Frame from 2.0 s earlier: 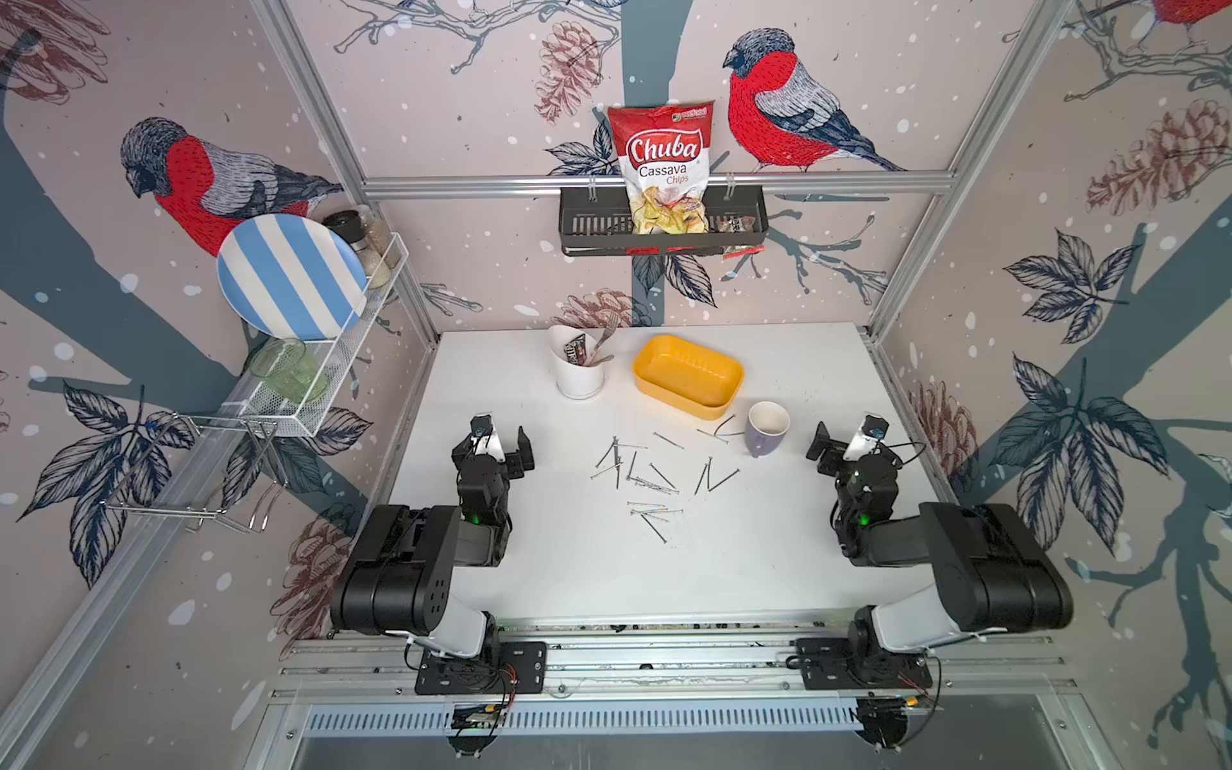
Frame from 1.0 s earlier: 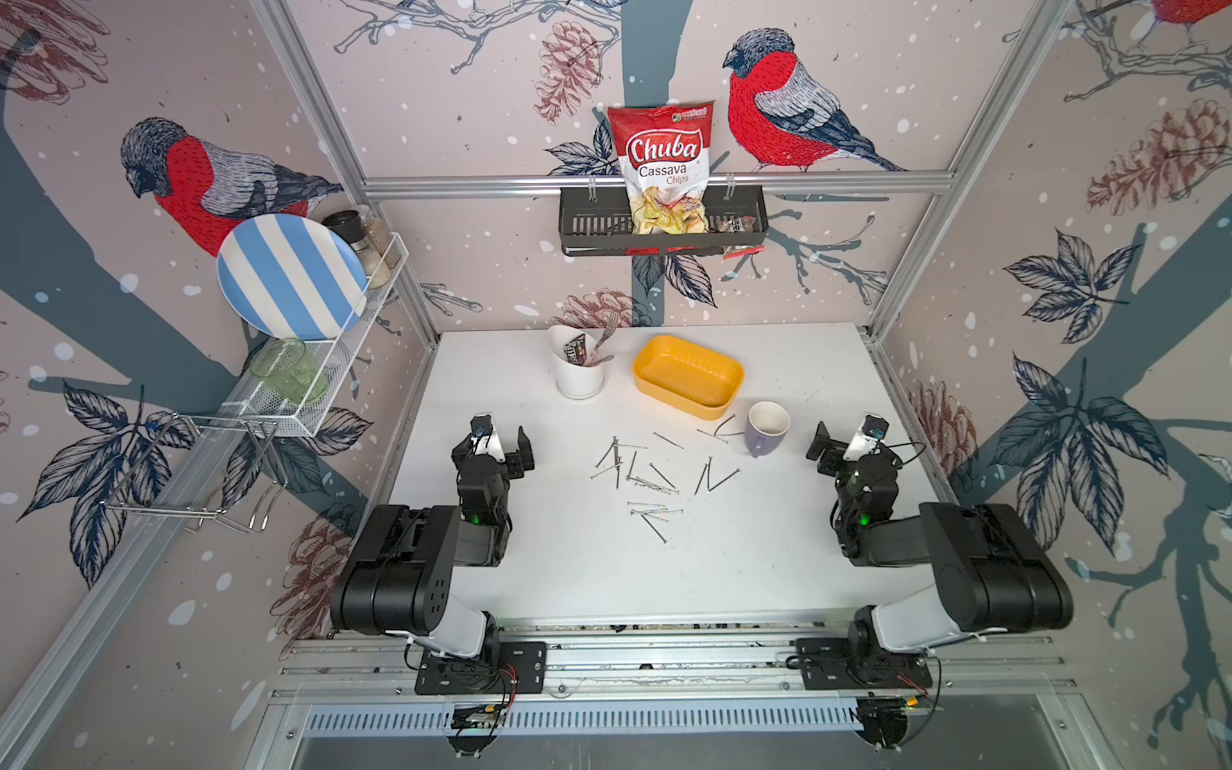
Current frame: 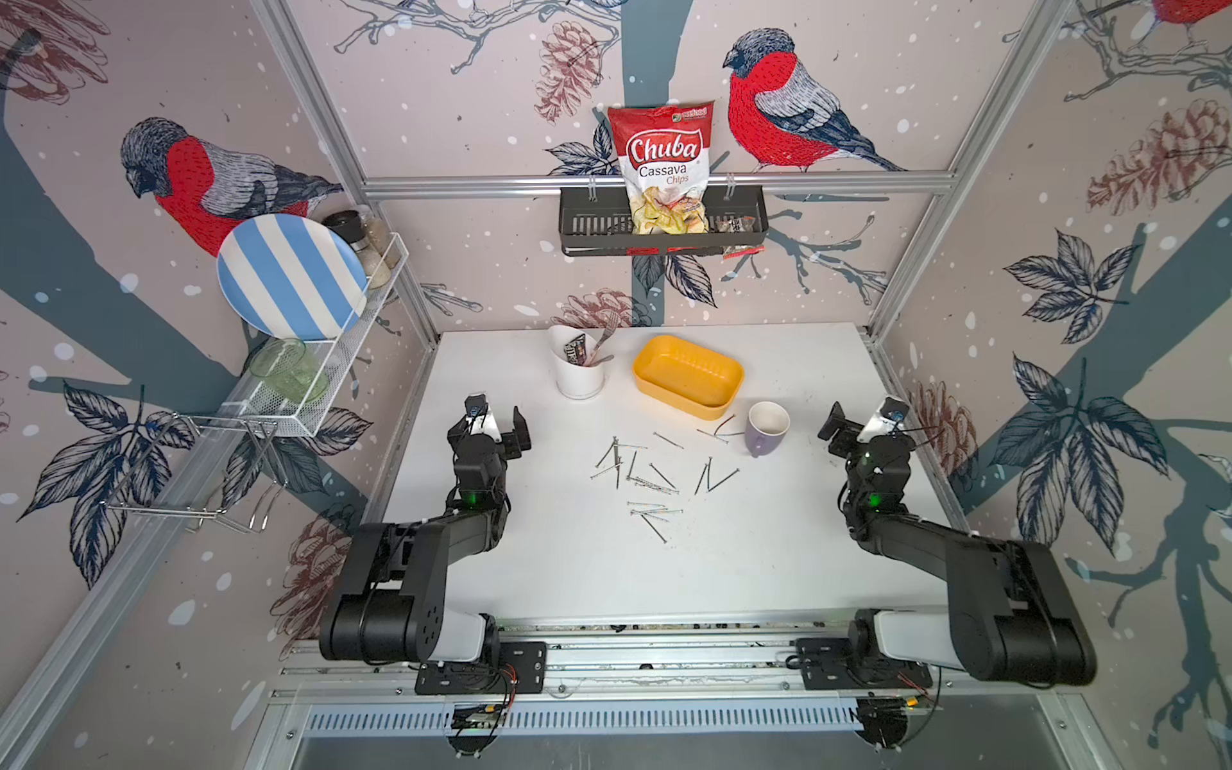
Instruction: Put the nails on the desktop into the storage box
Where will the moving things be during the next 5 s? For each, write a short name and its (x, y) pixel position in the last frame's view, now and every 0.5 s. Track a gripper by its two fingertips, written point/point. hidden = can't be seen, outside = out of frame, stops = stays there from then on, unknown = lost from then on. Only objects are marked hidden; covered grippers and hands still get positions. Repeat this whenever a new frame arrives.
yellow storage box: (687, 375) (687, 375) (687, 375) (687, 375) (687, 375) (687, 375) (691, 381) (683, 385) (670, 381) (654, 381) (645, 391)
robot's left gripper: (469, 417)/(515, 410) (483, 408)/(526, 397) (528, 433)/(567, 426) (527, 441)/(567, 434) (527, 448)/(567, 441) (528, 453)/(568, 445) stops
robot's right gripper: (838, 406)/(886, 422) (844, 364)/(889, 387) (719, 354)/(762, 354) (660, 377)/(698, 367) (652, 390)/(681, 379) (654, 401)/(674, 392) (664, 397)/(670, 393) (662, 406)/(664, 404) (656, 418)/(657, 415) (645, 419)/(646, 416) (639, 428)/(639, 425)

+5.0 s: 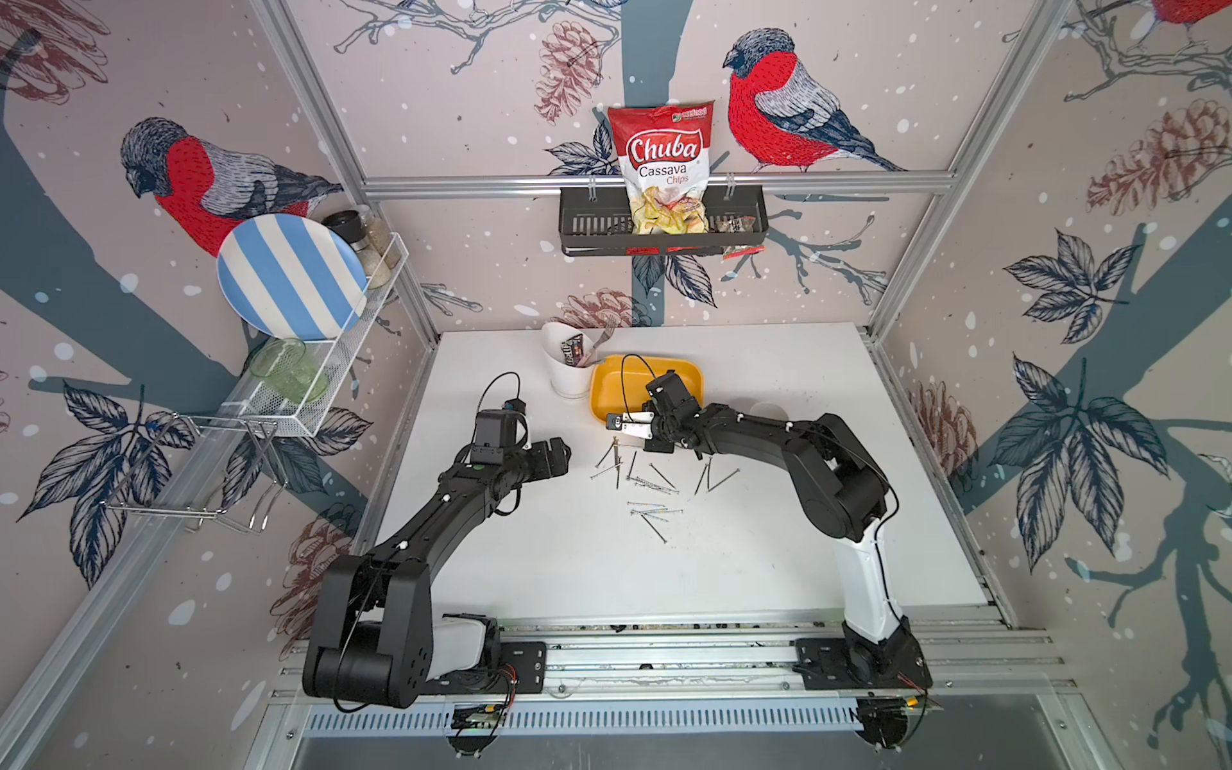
robot's left gripper: (530, 459)/(569, 451) (530, 460)/(569, 452) (531, 457)/(570, 449) (540, 455)/(577, 448) (571, 453)/(608, 451) (607, 455)/(645, 462) (606, 457)/(645, 466) (597, 463)/(637, 473) stops
robot's right gripper: (639, 428)/(639, 425) (638, 433)/(641, 413) (636, 376)/(648, 354) (682, 347)/(722, 334) (726, 371)/(758, 385) (711, 428)/(740, 441) (709, 461)/(730, 477) (717, 443)/(736, 461) (720, 435)/(743, 454) (708, 443)/(729, 460) (714, 457)/(736, 474)

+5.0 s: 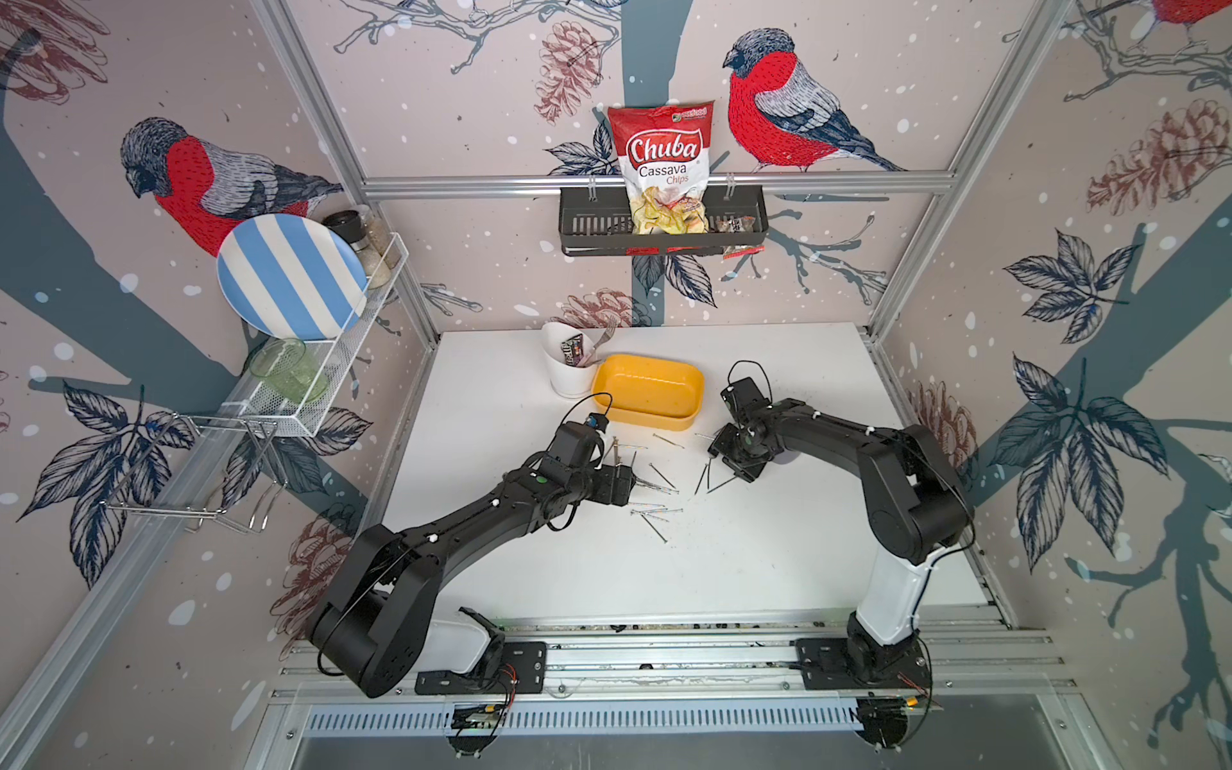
steel nail: (724, 481) (728, 485) (726, 483) (726, 483) (726, 483) (726, 483) (729, 487) (735, 476) (726, 431) (700, 392) (674, 401)
robot's left gripper: (594, 471)/(634, 479) (594, 475)/(634, 482) (590, 478)/(631, 485) (588, 479)/(628, 486) (587, 478)/(627, 485) (586, 478)/(627, 485) (585, 478)/(626, 484) (586, 472)/(627, 478) (587, 457)/(628, 461) (582, 456)/(622, 458) (570, 464)/(611, 466)
robot's right gripper: (713, 456)/(735, 472) (719, 451)/(741, 469) (711, 471)/(729, 488) (716, 473)/(733, 488) (719, 477)/(734, 488) (724, 484)/(734, 489) (729, 487)/(734, 489) (734, 476)/(736, 476) (729, 424)/(730, 424) (696, 384)/(697, 384) (674, 396)/(676, 396)

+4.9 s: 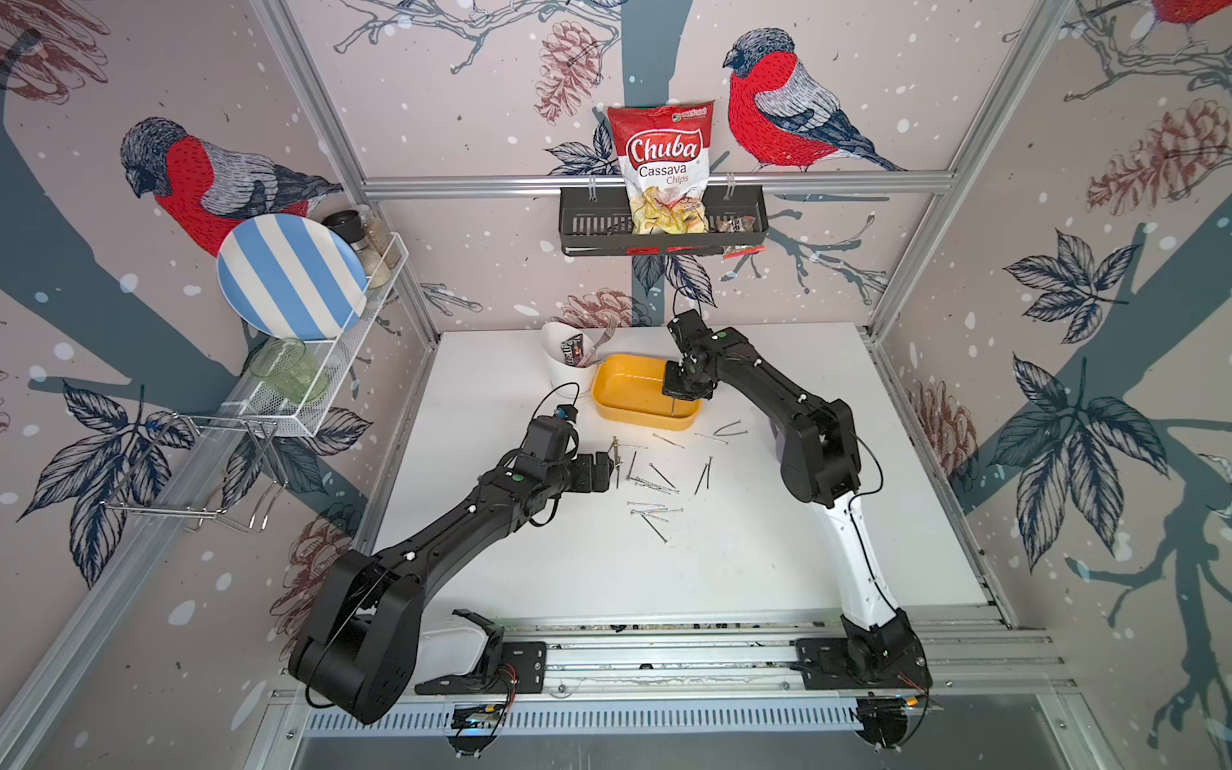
steel nail: (708, 474) (708, 474) (708, 474) (708, 474) (708, 474) (708, 474) (708, 474) (707, 472) (714, 474) (705, 411) (688, 397)
robot's left gripper: (571, 463)/(612, 464) (571, 462)/(612, 464) (571, 460)/(612, 462) (582, 458)/(622, 462) (599, 464)/(639, 471) (594, 465)/(635, 471) (594, 466)/(635, 473) (594, 467)/(634, 473) (593, 468)/(633, 473) (596, 465)/(637, 470) (598, 457)/(638, 463)
robot's right gripper: (674, 394)/(675, 394) (676, 408)/(677, 409) (671, 383)/(685, 386) (695, 400)/(710, 402) (705, 461)/(718, 462) (703, 471)/(713, 472) (705, 476)/(715, 477) (705, 465)/(712, 466) (713, 460)/(714, 461) (705, 406)/(706, 406) (687, 382)/(688, 383)

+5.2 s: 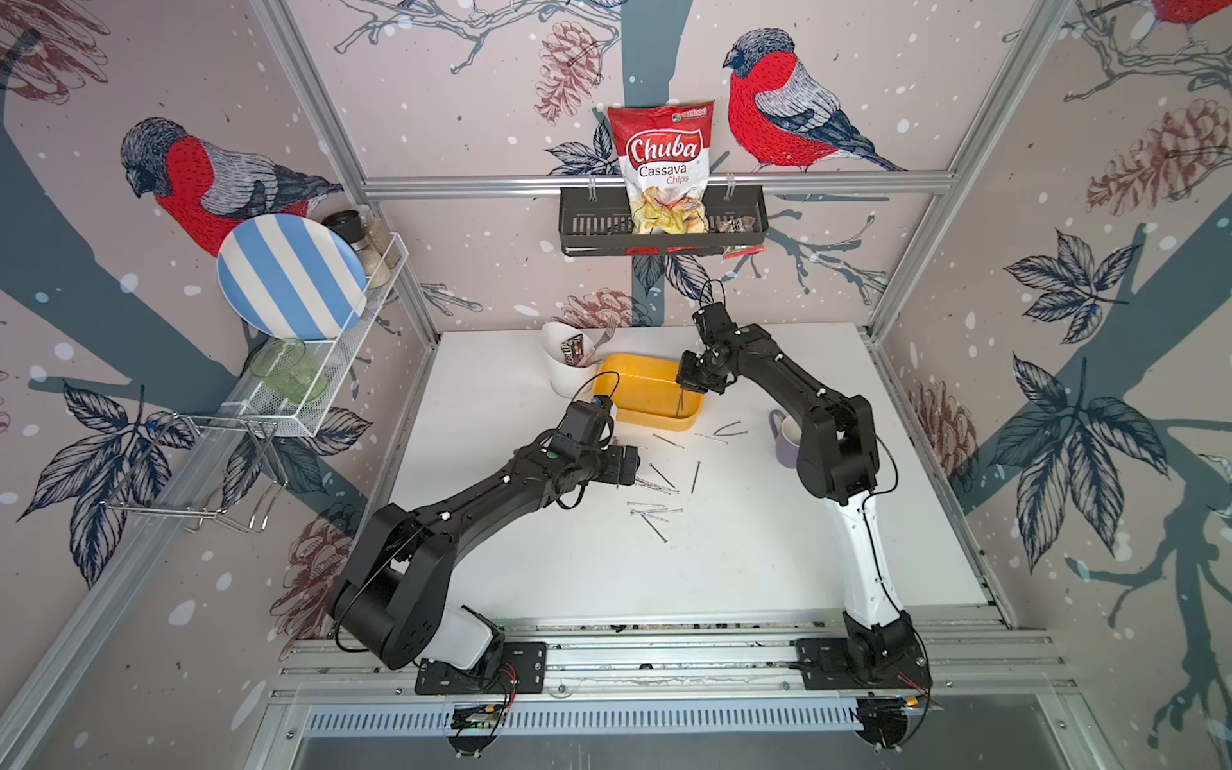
steel nail: (695, 477) (695, 477) (695, 477) (695, 477) (695, 477) (695, 477) (695, 477) (693, 477) (700, 477) (723, 477) (745, 477)
robot's left gripper: (597, 456)/(638, 461) (595, 455)/(636, 461) (594, 454)/(635, 460) (622, 454)/(663, 465) (670, 451)/(709, 464) (678, 462)/(705, 473) (681, 470)/(703, 478) (693, 473)/(693, 473) (690, 475)/(690, 475) (682, 426)/(682, 427) (665, 442)/(681, 444)
robot's right gripper: (682, 386)/(683, 386) (677, 402)/(678, 403) (673, 395)/(680, 398) (682, 369)/(692, 373) (722, 415)/(732, 418) (741, 417)/(752, 422) (757, 415)/(768, 420) (745, 416)/(756, 421) (739, 404)/(758, 412) (747, 400)/(767, 410) (724, 447)/(746, 452)

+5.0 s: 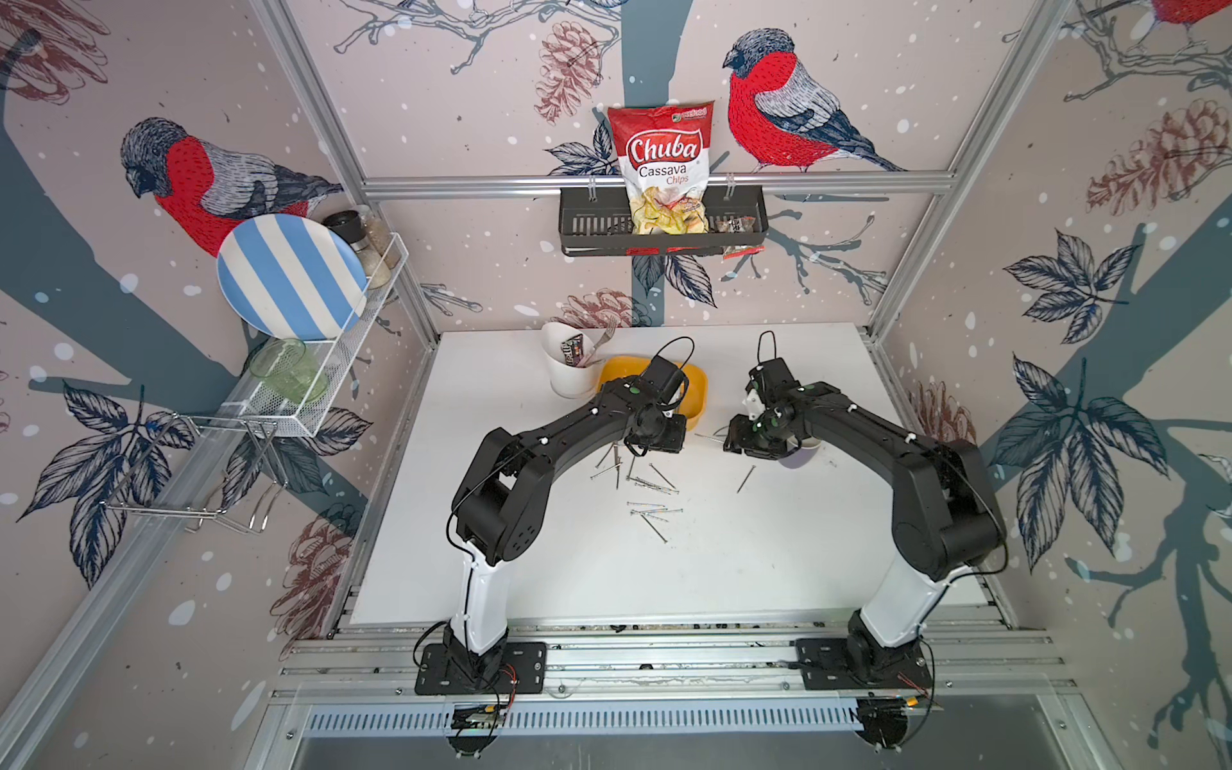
steel nail: (745, 477) (760, 497) (771, 511) (768, 506) hidden hidden hidden hidden hidden hidden (691, 499)
robot's left gripper: (665, 442)/(681, 444) (687, 470)/(709, 479) (735, 496)/(759, 521) (756, 493)/(773, 519) (766, 504)/(777, 521) (771, 511)/(772, 512) (737, 511)/(737, 511) (716, 505)/(719, 508) (715, 506)/(719, 511) (716, 510)/(716, 511) (688, 490)/(689, 491)
robot's right gripper: (724, 447)/(746, 452) (732, 455)/(756, 458) (810, 410)/(833, 425) (805, 413)/(825, 430) (803, 409)/(823, 426) (804, 407)/(824, 424) (784, 406)/(804, 422) (760, 403)/(780, 416) stops

